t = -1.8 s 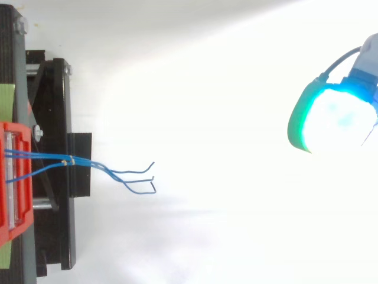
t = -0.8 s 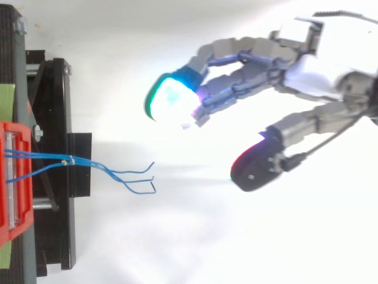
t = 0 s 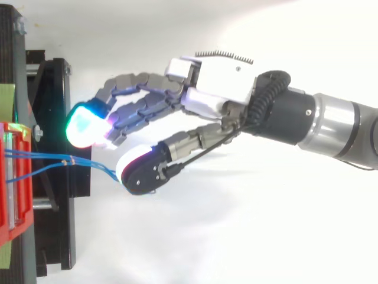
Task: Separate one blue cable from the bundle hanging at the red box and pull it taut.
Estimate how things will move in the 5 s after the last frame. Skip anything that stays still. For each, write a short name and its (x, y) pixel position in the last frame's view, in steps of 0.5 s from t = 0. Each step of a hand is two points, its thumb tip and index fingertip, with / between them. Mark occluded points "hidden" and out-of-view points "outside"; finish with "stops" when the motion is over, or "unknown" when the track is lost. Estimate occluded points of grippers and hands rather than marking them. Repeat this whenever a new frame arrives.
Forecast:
blue cable: (92, 164) (92, 164) (93, 174) (94, 175) (103, 168) (104, 153) (104, 136) (105, 143) (107, 164) (107, 181) (108, 198)
blue cable: (82, 162) (82, 162) (84, 169) (86, 170) (95, 165) (97, 150) (97, 132) (99, 139) (102, 160) (104, 176) (106, 193)
blue cable: (81, 164) (81, 164) (82, 171) (84, 172) (92, 165) (95, 152) (95, 137) (97, 143) (101, 163) (105, 180) (109, 197)
five-fingered robot hand: (119, 177)/(78, 144) (111, 196)/(71, 170) (104, 227)/(63, 200) (101, 220)/(69, 207) (103, 204)/(77, 200) (105, 181)/(83, 178) (106, 156)/(87, 155) (102, 162)/(84, 157) (98, 185)/(80, 176) (100, 204)/(82, 193) (101, 222)/(84, 211)

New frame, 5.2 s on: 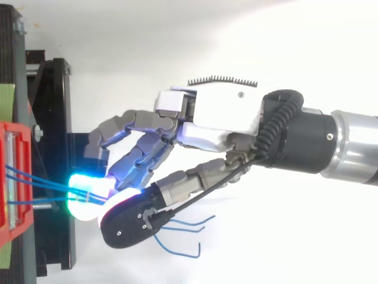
blue cable: (109, 205) (109, 213) (112, 219) (123, 214) (118, 209) (128, 216) (131, 214) (131, 214) (121, 211) stops
blue cable: (106, 199) (103, 207) (108, 211) (118, 207) (110, 202) (124, 211) (129, 208) (129, 208) (115, 204) stops
blue cable: (110, 204) (109, 211) (117, 219) (123, 212) (120, 209) (128, 214) (147, 209) (131, 212) (120, 209) stops
five-fingered robot hand: (102, 229)/(85, 218) (103, 238)/(93, 231) (119, 261)/(101, 238) (116, 248)/(106, 234) (114, 247)/(106, 233) (116, 251)/(108, 235) (118, 251)/(108, 234) (118, 251)/(108, 235) (119, 255)/(109, 236) stops

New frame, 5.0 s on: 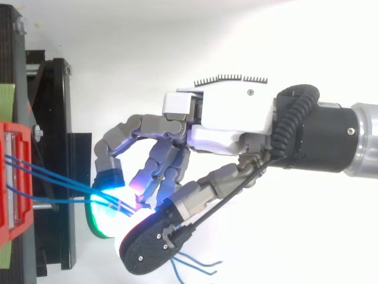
blue cable: (121, 211) (119, 206) (119, 208) (125, 212) (122, 209) (121, 208) (125, 210) (130, 190) (131, 187) (131, 188) (131, 183)
blue cable: (115, 204) (108, 197) (108, 199) (129, 208) (115, 202) (110, 200) (119, 203) (124, 186) (127, 182) (125, 184) (125, 179)
blue cable: (119, 208) (112, 205) (119, 206) (131, 207) (142, 204) (146, 201) (139, 199) (134, 180) (134, 177) (136, 177) (135, 171)
five-fingered robot hand: (119, 255)/(110, 236) (119, 255)/(108, 236) (119, 255)/(108, 236) (120, 255)/(109, 236) (120, 254)/(109, 235) (120, 254)/(110, 235) (120, 255)/(112, 235) (108, 204)/(113, 218) (109, 205)/(113, 214) (116, 223)/(112, 215) (117, 220)/(113, 209)

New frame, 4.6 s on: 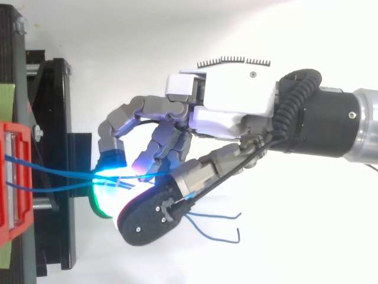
blue cable: (131, 189) (131, 181) (130, 174) (131, 163) (135, 148) (132, 149) stops
blue cable: (125, 185) (125, 177) (125, 170) (126, 160) (130, 145) (126, 146) (126, 147) (119, 149) (109, 151) (104, 151) (104, 149)
blue cable: (136, 177) (135, 170) (134, 163) (133, 154) (133, 140) (132, 141) (130, 146) (130, 151) (130, 156) stops
five-fingered robot hand: (118, 227)/(112, 215) (117, 219)/(113, 208) (117, 211)/(115, 201) (115, 196)/(116, 192) (106, 164)/(115, 176) (109, 176)/(115, 177) (105, 163)/(115, 177) (106, 166)/(114, 178) (108, 175)/(113, 178) (109, 177)/(113, 178) (108, 170)/(113, 177)

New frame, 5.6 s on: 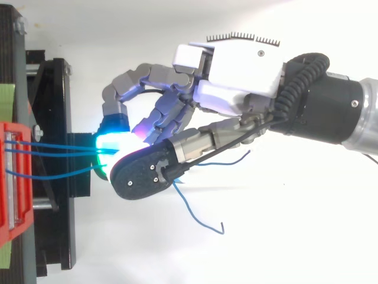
blue cable: (130, 154) (130, 167) (126, 167) (121, 171) (123, 171) (131, 171) (130, 171) (131, 171) (141, 174) (146, 171) (140, 164)
blue cable: (104, 154) (106, 168) (106, 167) (117, 172) (119, 170) (127, 172) (118, 180) (109, 187) (102, 191) (90, 196) (90, 190)
blue cable: (130, 162) (131, 186) (128, 194) (123, 194) (124, 200) (125, 209) (98, 217) (76, 220) (75, 205) stops
five-fingered robot hand: (110, 179)/(113, 177) (128, 209)/(115, 176) (133, 218)/(115, 177) (131, 211)/(106, 174) (114, 184)/(106, 175) (112, 186)/(108, 182) (114, 191)/(107, 185) (114, 197)/(107, 188) (113, 200)/(109, 190) (110, 193)/(110, 191) (107, 183)/(112, 191)

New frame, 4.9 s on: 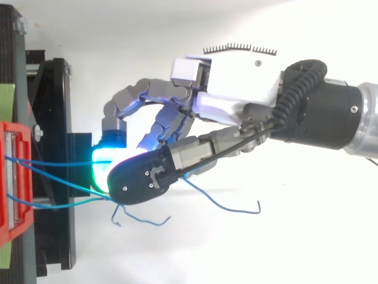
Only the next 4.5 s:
blue cable: (141, 164) (140, 163) (144, 164) (136, 167) (120, 167) (118, 167) (130, 166) stops
five-fingered robot hand: (108, 186)/(112, 191) (104, 171)/(113, 191) (103, 175)/(113, 191) (106, 185)/(113, 191) (109, 191)/(112, 191) (109, 191)/(112, 191) (109, 187)/(112, 193) (107, 181)/(111, 194) (105, 180)/(112, 194) (105, 179)/(113, 194)

